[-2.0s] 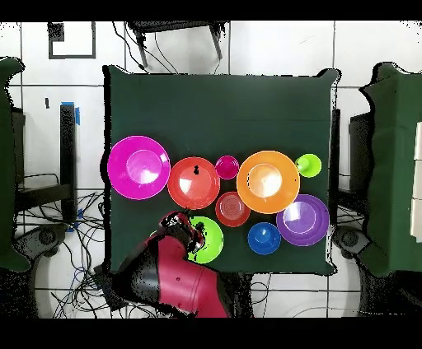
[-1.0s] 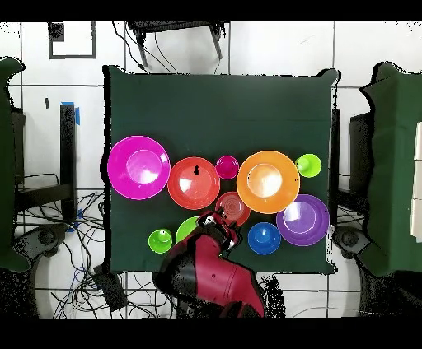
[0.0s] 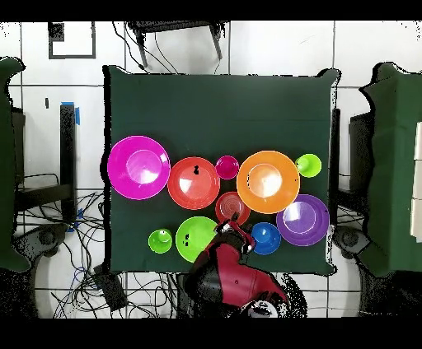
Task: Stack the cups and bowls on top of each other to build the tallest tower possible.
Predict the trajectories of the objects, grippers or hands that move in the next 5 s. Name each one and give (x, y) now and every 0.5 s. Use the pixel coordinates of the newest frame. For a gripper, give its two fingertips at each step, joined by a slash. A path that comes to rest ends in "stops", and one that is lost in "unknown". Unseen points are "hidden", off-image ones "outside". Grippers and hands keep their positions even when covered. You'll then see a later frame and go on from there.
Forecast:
lime green bowl: (200, 240) (200, 240) (200, 240) (200, 240) (200, 240) (200, 240) hidden (204, 249) stops
gripper: (241, 214)/(251, 223) (232, 225)/(242, 233) (218, 233)/(228, 241) (215, 243)/(224, 249) (213, 248)/(223, 254) (212, 254)/(222, 260) (214, 258)/(224, 264) (220, 262)/(221, 262) (221, 260)/(221, 260) (221, 259)/(221, 259) (222, 257)/(222, 257)

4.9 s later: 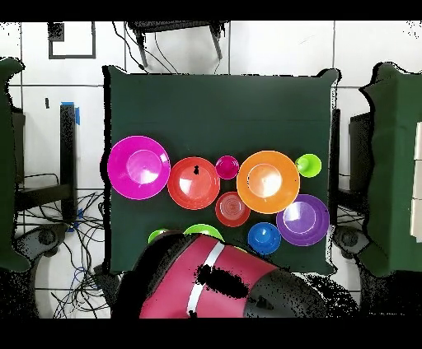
gripper: (222, 257)/(222, 257) (219, 254)/(225, 257) (218, 253)/(229, 258) (219, 252)/(229, 257) (223, 254)/(225, 254) (224, 255)/(224, 255) (222, 254)/(225, 255) (218, 252)/(229, 257) stops

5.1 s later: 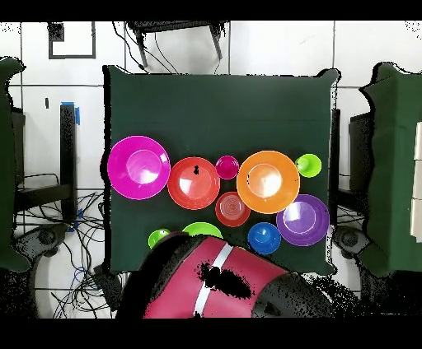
lime green bowl: (201, 246) (202, 246) (202, 246) (203, 244) (208, 243) (213, 250) (214, 247) (224, 242) (260, 219) (304, 201) (325, 185)
gripper: (219, 250)/(229, 254) (221, 250)/(227, 253) (224, 252)/(224, 252) (225, 250)/(225, 250) (231, 250)/(231, 250) (234, 264)/(234, 264) (231, 266)/(231, 266) (248, 256)/(248, 256) (289, 235)/(289, 235) (329, 221)/(329, 221) (352, 203)/(352, 203)

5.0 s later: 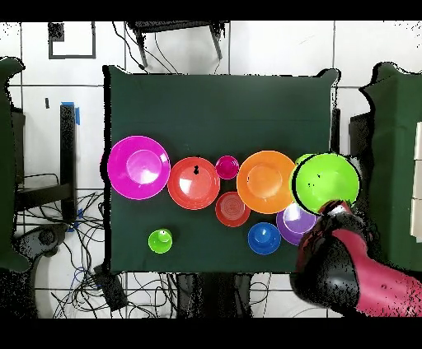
lime green bowl: (325, 185) (339, 157) (340, 141) (344, 135) (355, 121) (354, 110) (354, 100) (352, 86) (342, 76) (331, 83) (317, 95)
gripper: (352, 203)/(352, 203) (366, 173)/(366, 173) (365, 155)/(365, 155) (369, 148)/(369, 148) (376, 131)/(376, 131) (370, 122)/(370, 122) (369, 112)/(369, 112) (364, 99)/(364, 99) (355, 92)/(355, 92) (344, 96)/(344, 96) (328, 109)/(328, 109)

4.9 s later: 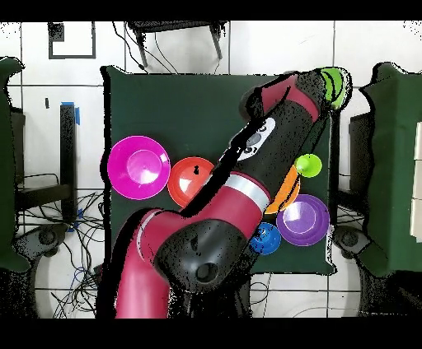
lime green bowl: (321, 90) (309, 103) (308, 103) (305, 98) (297, 96) (289, 96) (282, 96) (283, 94) (282, 91) (278, 101) (278, 108)
gripper: (332, 104)/(332, 104) (320, 117)/(320, 117) (317, 115)/(317, 115) (312, 108)/(312, 108) (302, 105)/(302, 105) (295, 106)/(295, 106) (287, 108)/(287, 108) (287, 105)/(287, 105) (288, 101)/(288, 101) (284, 110)/(284, 110) (286, 116)/(286, 116)

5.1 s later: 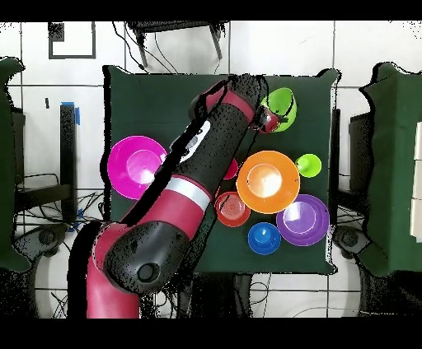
lime green bowl: (278, 110) (280, 117) (286, 122) (294, 123) (299, 122) (309, 116) (320, 105) (319, 86) (318, 81) (315, 80) (310, 78)
gripper: (286, 117)/(286, 117) (287, 123)/(287, 123) (293, 125)/(293, 125) (303, 125)/(303, 125) (306, 125)/(306, 125) (318, 118)/(318, 118) (331, 109)/(331, 109) (325, 91)/(325, 91) (321, 83)/(321, 83) (318, 80)/(318, 80) (305, 76)/(305, 76)

